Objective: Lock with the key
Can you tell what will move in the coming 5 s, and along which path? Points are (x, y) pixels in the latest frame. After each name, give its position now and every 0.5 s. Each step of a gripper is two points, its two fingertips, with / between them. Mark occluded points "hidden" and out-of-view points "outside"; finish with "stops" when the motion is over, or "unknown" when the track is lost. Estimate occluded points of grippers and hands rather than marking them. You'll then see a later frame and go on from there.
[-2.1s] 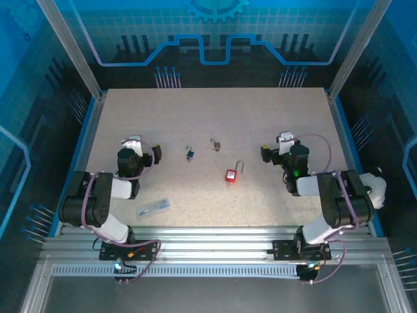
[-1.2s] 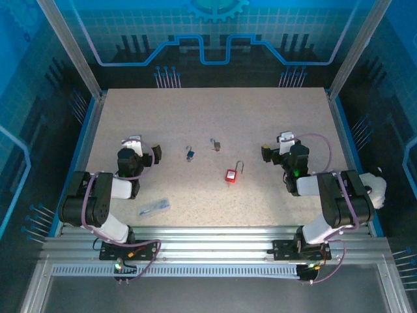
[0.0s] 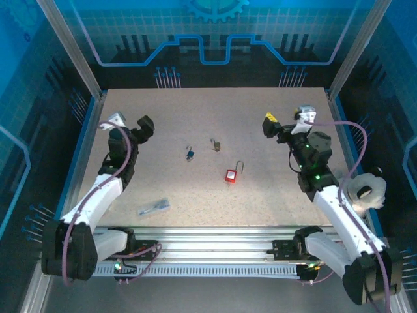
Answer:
robot's left gripper: (125, 129)/(144, 118) (135, 149)/(149, 133) (152, 162)/(172, 152) (170, 154)/(192, 150) (178, 149)/(200, 150) (178, 154)/(198, 155) (180, 153)/(196, 155) (182, 155)/(195, 156) (183, 155)/(194, 155) (185, 155)/(194, 155) (188, 155)/(194, 155)
robot's right gripper: (269, 114)/(294, 111) (264, 123)/(287, 124) (246, 140)/(271, 137) (248, 157)/(272, 153) stops

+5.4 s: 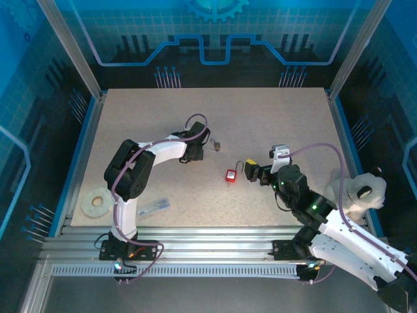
robot's left gripper: (189, 154)/(193, 154) (187, 155)/(190, 155) (183, 159)/(187, 159) (185, 159)/(189, 160) (189, 168)/(193, 169) (204, 171)/(207, 173) (217, 180)/(220, 182) (225, 180)/(228, 183) (227, 179)/(230, 181) stops
robot's right gripper: (250, 160)/(273, 156) (249, 160)/(272, 156) (243, 163)/(266, 158) (238, 166)/(260, 160) (240, 165)/(260, 162) (238, 164)/(253, 165) (234, 165)/(245, 167) (232, 167)/(239, 169) (231, 166)/(236, 167) (230, 167)/(234, 168) (229, 169)/(232, 170)

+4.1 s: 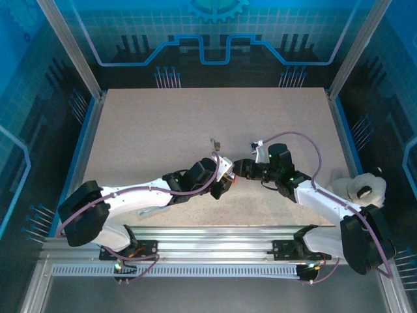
robot's left gripper: (227, 179)/(230, 181) (227, 179)/(230, 181) (228, 177)/(231, 179) (228, 177)/(231, 179) (228, 177)/(231, 179) (222, 169)/(233, 179) (212, 174)/(228, 186) (217, 181)/(229, 187) (224, 181)/(232, 180) (227, 179)/(233, 175) (232, 177)/(235, 170)

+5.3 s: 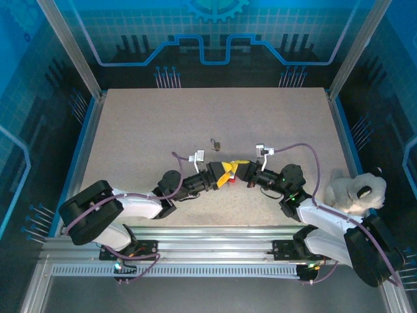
small blue padlock: (233, 168) hidden hidden hidden hidden (225, 168) stops
robot's left gripper: (230, 173)/(231, 166) (230, 172)/(230, 165) (231, 172)/(231, 166) (228, 169)/(228, 166) (226, 167)/(226, 165) (225, 168)/(225, 165) (223, 170)/(223, 168) (223, 169)/(223, 168) (222, 168)/(222, 168) (222, 168)/(222, 168) (218, 170)/(218, 170)

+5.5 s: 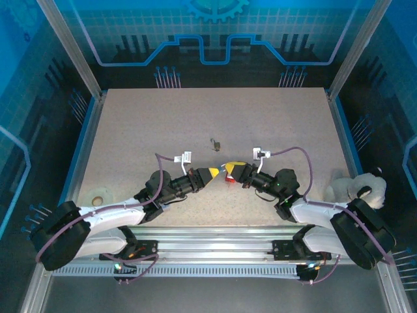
small blue padlock: (222, 168) (221, 169) (219, 169) (217, 169) (216, 168) (214, 167) (213, 166) hidden (214, 172) stops
robot's left gripper: (217, 172)/(217, 172) (216, 172)/(216, 172) (214, 172)/(214, 172) (213, 173)/(213, 173) (211, 171)/(211, 171) (210, 170)/(210, 170) (209, 169)/(209, 169) (208, 170)/(213, 170) (200, 173)/(208, 173) (197, 176)/(203, 176) (201, 177)/(205, 177)
robot's right gripper: (227, 165)/(227, 164) (227, 165)/(227, 165) (224, 165)/(224, 165) (222, 166)/(222, 166) (218, 165)/(218, 165) (216, 164)/(216, 164) (216, 164)/(216, 164) (212, 171)/(212, 171) (218, 168)/(218, 168) stops

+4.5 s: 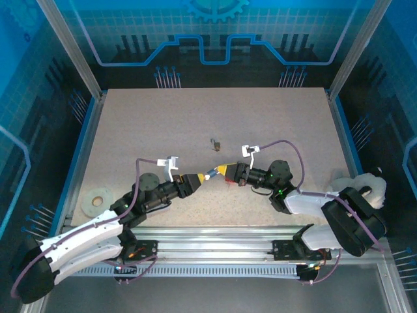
robot's left gripper: (197, 176)/(203, 176) (201, 177)/(205, 177) (203, 177)/(206, 176) (204, 176)/(207, 175) (206, 174)/(207, 174) stops

